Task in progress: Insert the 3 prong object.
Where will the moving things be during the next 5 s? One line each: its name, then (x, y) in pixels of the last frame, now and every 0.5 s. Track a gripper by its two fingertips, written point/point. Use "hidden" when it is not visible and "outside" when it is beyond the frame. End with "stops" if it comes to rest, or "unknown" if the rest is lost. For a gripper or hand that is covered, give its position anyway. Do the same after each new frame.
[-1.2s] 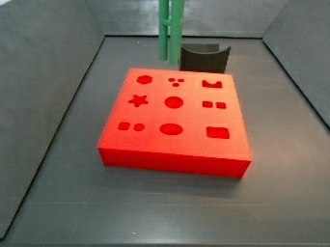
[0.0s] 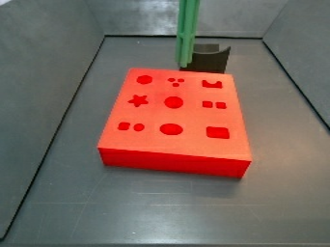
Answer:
green three-prong peg: (188, 22) (186, 25) (184, 30) (182, 36) (180, 38) (178, 40) (179, 40) (179, 40) (179, 42) (180, 48) (179, 56)
gripper: outside outside (195, 8)/(174, 5) (192, 17)/(173, 14) (189, 20)/(169, 17) (189, 22)/(168, 18) (190, 21)/(169, 18) (190, 21)/(170, 18) (189, 24)/(169, 21) (193, 31)/(173, 27) (188, 39)/(169, 35)

